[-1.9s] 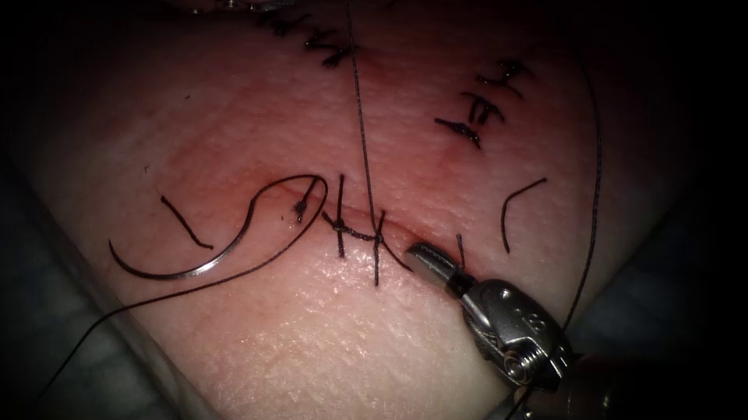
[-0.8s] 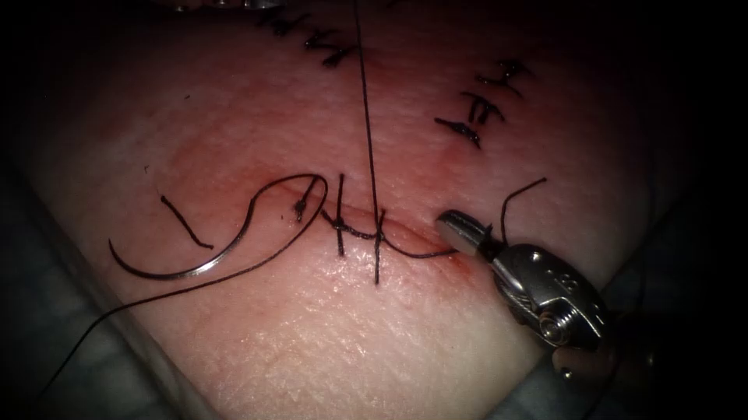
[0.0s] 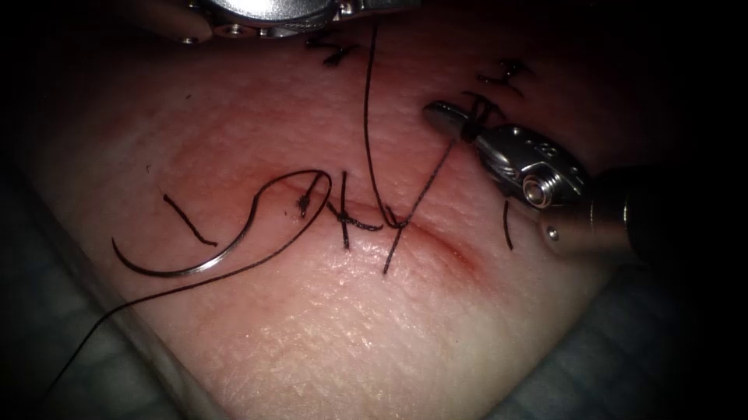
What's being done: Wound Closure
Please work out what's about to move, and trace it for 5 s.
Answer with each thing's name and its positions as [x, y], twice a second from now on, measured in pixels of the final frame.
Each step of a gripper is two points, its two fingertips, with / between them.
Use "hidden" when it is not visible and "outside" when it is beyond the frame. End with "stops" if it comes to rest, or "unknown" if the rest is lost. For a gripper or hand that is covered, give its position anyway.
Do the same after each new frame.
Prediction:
black suture thread: [462, 146] [456, 163] [456, 182] [460, 191] [471, 180] [473, 161] [474, 162] [476, 167] [478, 171] [481, 173] [489, 175]
left gripper: [420, 0]/[418, 6] [443, 110]/[439, 123] [457, 149]/[452, 161] [470, 167]/[464, 180] [492, 138]/[486, 155] [509, 109]/[504, 126] [513, 112]/[507, 130] [513, 124]/[506, 142] [512, 131]/[503, 150] [509, 128]/[500, 146] [493, 114]/[486, 133]
right gripper: [424, 112]/[430, 104] [374, 125]/[379, 118] [386, 137]/[390, 130] [408, 129]/[426, 109] [470, 117]/[498, 87] [552, 165]/[556, 158] [517, 203]/[523, 196] [409, 186]/[415, 178] [330, 176]/[335, 170] [298, 185]/[301, 177] [288, 206]/[291, 196]

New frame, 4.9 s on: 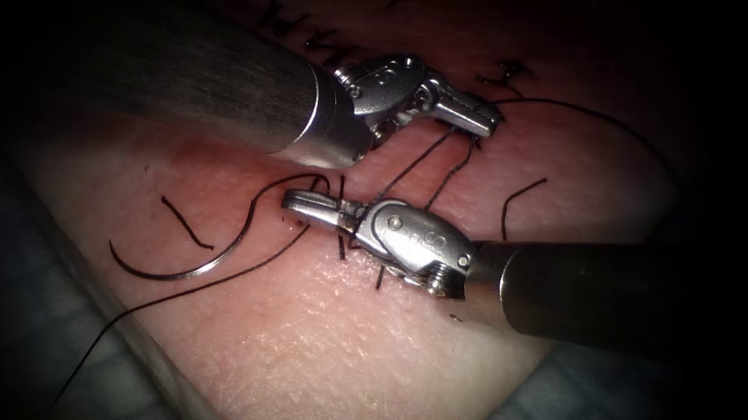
black suture thread: [486, 173] [500, 187] [499, 200] [499, 214] [498, 228] [488, 229] [480, 232] [479, 236] [477, 243] [479, 250] [482, 257]
left gripper: [498, 117]/[490, 135] [476, 102]/[469, 121] [466, 117]/[459, 135] [455, 133]/[448, 149] [445, 148]/[438, 163] [421, 154]/[414, 170] [412, 163]/[406, 176] [413, 171]/[408, 184] [417, 188]/[411, 202] [420, 198]/[415, 212] [423, 208]/[417, 222]
right gripper: [283, 203]/[286, 194] [309, 217]/[312, 208] [316, 206]/[321, 196] [324, 195]/[329, 185] [332, 184]/[338, 174] [381, 179]/[387, 172] [411, 166]/[417, 157] [411, 161]/[418, 154] [416, 155]/[424, 149] [417, 186]/[430, 179] [419, 211]/[437, 205]

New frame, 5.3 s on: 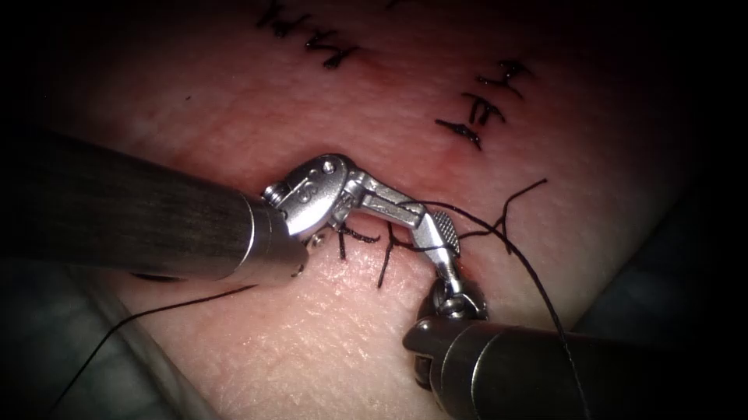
black suture thread: [484, 259] [485, 266] [485, 267] [485, 265] [490, 270] [494, 277] [488, 274] [486, 266] [483, 258] [481, 252] [477, 250]
left gripper: [424, 211]/[417, 225] [424, 218]/[417, 233] [425, 220]/[418, 236] [427, 217]/[420, 233] [433, 223]/[426, 239] [436, 234]/[428, 249] [434, 231]/[425, 246] [427, 223]/[420, 238] [421, 216]/[414, 230] [414, 211]/[406, 225] [409, 210]/[401, 224]
right gripper: [421, 213]/[442, 212] [427, 218]/[449, 225] [436, 224]/[460, 238] [438, 219]/[468, 234] [446, 225]/[476, 238] [439, 263]/[467, 271] [430, 270]/[457, 275] [424, 237]/[450, 247] [417, 204]/[443, 219] [409, 181]/[435, 197] [404, 178]/[424, 188]

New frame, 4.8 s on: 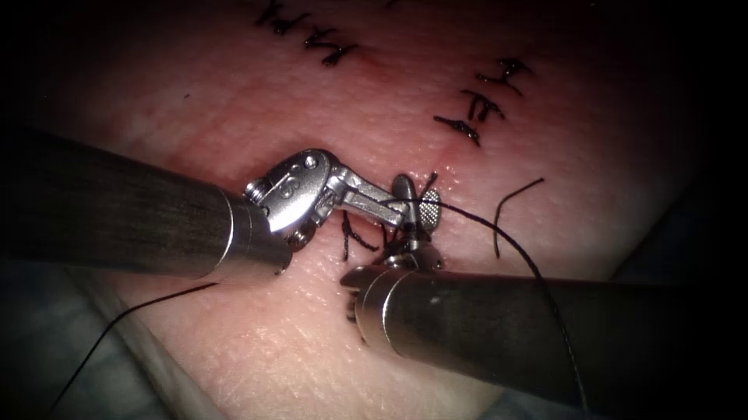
black suture thread: [479, 251] [475, 249] [474, 246] [473, 244] [471, 244] [467, 242] [464, 242] [467, 242] [468, 241] [469, 241] [472, 235]
left gripper: [409, 210]/[401, 224] [409, 209]/[401, 223] [411, 206]/[403, 221] [408, 204]/[400, 221] [403, 205]/[394, 222] [399, 205]/[392, 221] [397, 204]/[390, 221] [399, 205]/[392, 221] [399, 203]/[392, 218] [401, 201]/[394, 218] [406, 188]/[399, 204]
right gripper: [402, 175]/[431, 190] [407, 183]/[414, 186] [406, 207]/[414, 207] [410, 191]/[425, 194] [405, 162]/[448, 178] [377, 151]/[423, 161] [360, 145]/[409, 151] [378, 154]/[427, 158] [373, 152]/[415, 152] [390, 164]/[412, 163] [401, 176]/[411, 173]

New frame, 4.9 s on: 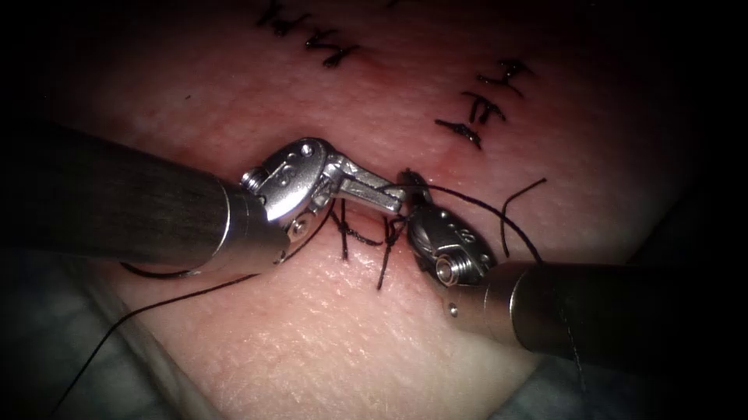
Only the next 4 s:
black suture thread: [471, 238] [474, 225] [474, 211] [465, 195] [463, 189] [462, 183] stops
left gripper: [406, 195]/[399, 211] [406, 161]/[399, 177] [405, 124]/[400, 139] [406, 83]/[401, 97] [420, 68]/[415, 81] [433, 52]/[430, 65] [430, 40]/[428, 52] stops
right gripper: [402, 173]/[411, 170] [398, 187]/[407, 185] [393, 203]/[402, 201] [381, 226]/[390, 222] [370, 240]/[379, 236] [359, 254]/[368, 249] [356, 272]/[366, 268] [364, 284]/[374, 280] [365, 286]/[375, 281]

